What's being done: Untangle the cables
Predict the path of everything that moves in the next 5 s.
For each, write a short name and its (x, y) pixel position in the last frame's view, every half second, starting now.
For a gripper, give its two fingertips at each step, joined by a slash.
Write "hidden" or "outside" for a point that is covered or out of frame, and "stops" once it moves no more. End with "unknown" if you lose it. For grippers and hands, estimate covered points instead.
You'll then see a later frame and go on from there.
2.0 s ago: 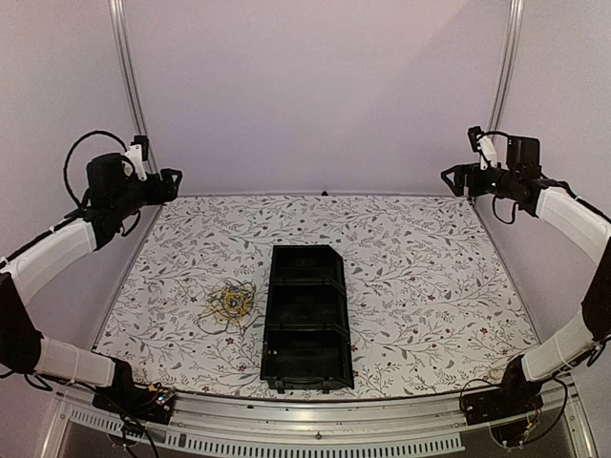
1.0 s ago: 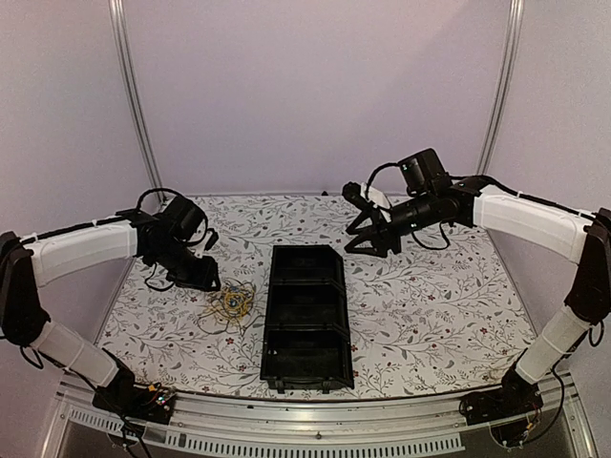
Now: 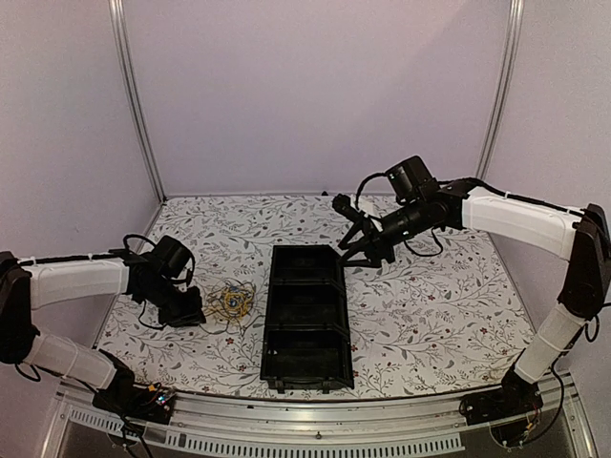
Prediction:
dark grey cable: (227, 307) (222, 299) (203, 209) (208, 193) (223, 166) (238, 128) (275, 175) (310, 196) (316, 222) (302, 257) (304, 265)
blue cable: (233, 301) (235, 299) (239, 289) stops
yellow cable: (231, 303) (233, 299) (236, 288) stops
tangled cable bundle: (231, 303) (233, 300) (238, 288) stops
robot's left gripper: (198, 323)/(205, 321) (196, 306)/(196, 306) (183, 169)/(183, 169) (191, 162)/(191, 162) (141, 21)/(141, 21) (210, 85)/(210, 85) (253, 135)/(253, 135) (283, 160)/(283, 160) (295, 188)/(295, 188) (283, 229)/(283, 229) (276, 244)/(276, 244)
robot's right gripper: (340, 263)/(341, 248) (322, 244)/(323, 228) (268, 243)/(268, 225) (254, 215)/(257, 195) (271, 218)/(275, 196) (337, 251)/(343, 233) (408, 268)/(418, 254) (419, 263)/(431, 250) (418, 264)/(430, 251) stops

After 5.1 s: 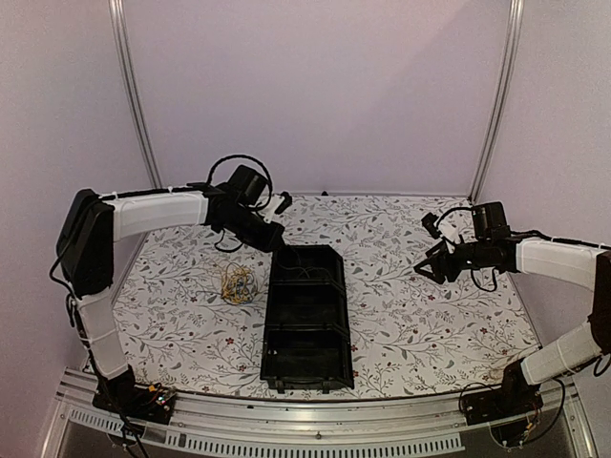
blue cable: (240, 286) (240, 286) (240, 286) (240, 286) (240, 286) (240, 286) (222, 278) (181, 255) (210, 245) (176, 216) (189, 239)
yellow cable: (237, 285) (237, 285) (237, 285) (237, 285) (237, 285) (237, 285) (221, 279) (185, 264) (224, 260) (180, 237) (193, 264)
tangled cable bundle: (239, 285) (239, 285) (239, 285) (239, 285) (239, 285) (239, 285) (222, 280) (184, 265) (223, 261) (179, 240) (193, 267)
robot's left gripper: (283, 248)/(283, 248) (295, 264)/(295, 264) (287, 259)/(292, 261) (243, 239)/(256, 244) (176, 287)/(192, 285) (192, 294)/(201, 291) (195, 283)/(195, 283) (178, 213)/(178, 213) (177, 200)/(177, 200) (165, 147)/(165, 147) (173, 174)/(173, 174)
robot's right gripper: (416, 268)/(428, 255) (415, 271)/(426, 258) (415, 273)/(425, 260) (414, 275)/(424, 262) (413, 277)/(423, 264) (413, 277)/(423, 264) (356, 243)/(362, 224) (243, 236)/(247, 211) (201, 237)/(209, 218) (195, 253)/(199, 246) (202, 260)/(206, 241)

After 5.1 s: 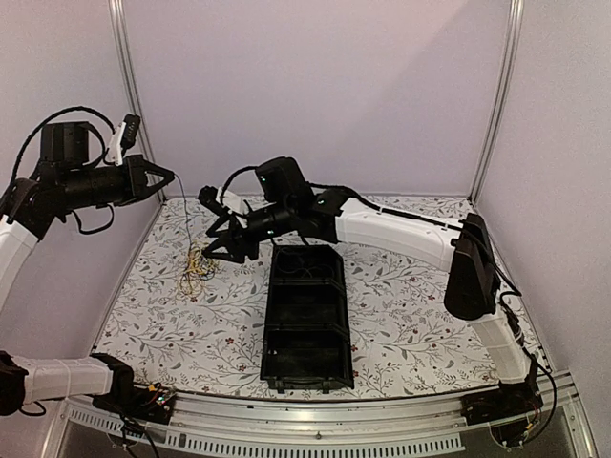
blue cable: (192, 243) (209, 246) (211, 252) (182, 197) (154, 159) (155, 185) (169, 239) (189, 254) stops
yellow cable: (197, 269) (214, 258) (210, 266) (198, 271) (198, 267) (208, 284) (224, 311) stops
tangled cable bundle: (197, 272) (215, 262) (214, 270) (199, 271) (200, 267) (211, 285) (226, 311) stops
robot's left gripper: (173, 176)/(173, 176) (179, 181)/(179, 181) (184, 180)/(184, 180) (146, 88)/(146, 88) outside outside (111, 75)/(111, 75) (147, 116)/(147, 116) stops
robot's right gripper: (204, 257)/(208, 238) (204, 247)/(210, 222) (194, 247)/(202, 226) (192, 248)/(194, 245) (193, 265)/(198, 257) (194, 274)/(197, 268) (214, 296)/(222, 273) (192, 248)/(198, 221) (193, 270)/(190, 248) (184, 286)/(184, 271) (179, 287)/(179, 285)

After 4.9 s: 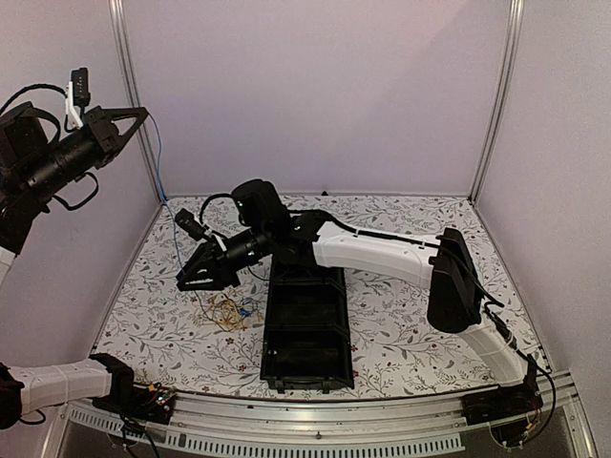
blue cable: (191, 256) (203, 256) (226, 251) (225, 247) (225, 244) (223, 221) (226, 182) (313, 105) (368, 92) (335, 163) (326, 228)
yellow cable: (225, 314) (226, 310) (226, 301) (227, 296) (232, 295) (237, 278) (236, 259) (227, 261) (224, 267) stops
tangled cable bundle: (227, 314) (228, 310) (228, 302) (229, 297) (232, 296) (235, 279) (234, 261) (224, 263) (221, 268) stops
robot's left gripper: (146, 112)/(146, 112) (138, 199)/(162, 184) (153, 265)/(166, 257) (191, 279)/(210, 278) (197, 279)/(219, 278) (226, 273)/(238, 274) (231, 261)/(231, 261) (219, 266)/(219, 266) (209, 272)/(214, 271) (199, 253)/(214, 249) (195, 250)/(210, 246)
robot's right gripper: (180, 289)/(179, 282) (184, 270)/(184, 270) (193, 209)/(193, 209) (193, 204)/(193, 204) (192, 203)/(192, 203) (191, 203)/(191, 203) (194, 134)/(194, 134) (256, 7)/(256, 7) outside (290, 136)/(290, 135) (290, 198)/(290, 198)

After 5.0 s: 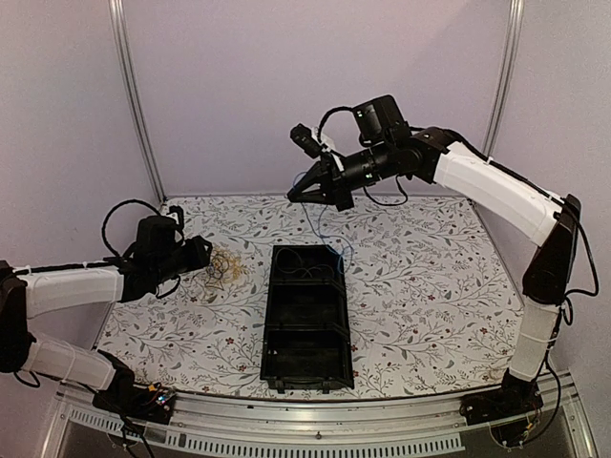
blue cable: (326, 228) (307, 258) (303, 283) (307, 300) (307, 305) (304, 308) stops
robot's left gripper: (195, 250)/(210, 246) (193, 251)/(208, 246) (190, 255)/(205, 251) (189, 258)/(205, 253) (191, 260)/(206, 255) (193, 261)/(208, 257) (194, 262)/(209, 258) (195, 261)/(210, 257) (187, 262)/(202, 256) (213, 265)/(217, 263) (219, 257)/(219, 257)
robot's right gripper: (290, 198)/(290, 198) (278, 227)/(278, 227) (274, 251)/(274, 251) (281, 285)/(281, 285) (288, 302)/(289, 302) (295, 317)/(295, 317) (312, 322)/(313, 310) (312, 291)/(313, 277) (255, 241)/(260, 227) (238, 259)/(246, 245) (236, 260)/(244, 246)

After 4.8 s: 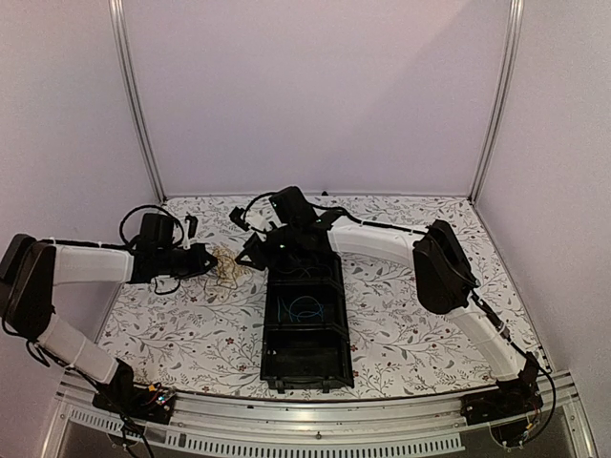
yellow cable: (227, 265) (230, 272) (233, 278) (241, 278) (227, 235) (223, 219) (233, 241) (231, 242) (228, 241) (231, 156) (245, 113)
tangled cable bundle: (224, 271) (227, 277) (229, 282) (236, 283) (228, 281) (231, 281) (246, 289) (245, 290) (245, 291) (235, 286) (229, 284)
robot's left gripper: (216, 262)/(216, 262) (225, 267)/(225, 267) (227, 267)/(227, 267) (225, 270)/(225, 270) (207, 295)/(217, 294) (185, 284)/(200, 281) (167, 232)/(187, 229) (206, 249)/(222, 257) (218, 242)/(232, 248) (211, 250)/(218, 251) (210, 255)/(216, 255)
robot's right gripper: (237, 262)/(246, 248) (233, 258)/(240, 245) (235, 262)/(237, 255) (229, 259)/(230, 259) (227, 191)/(227, 191) (226, 154)/(226, 154) (220, 170)/(220, 170) (217, 171)/(217, 171) (211, 177)/(211, 176) (214, 99)/(214, 99) outside

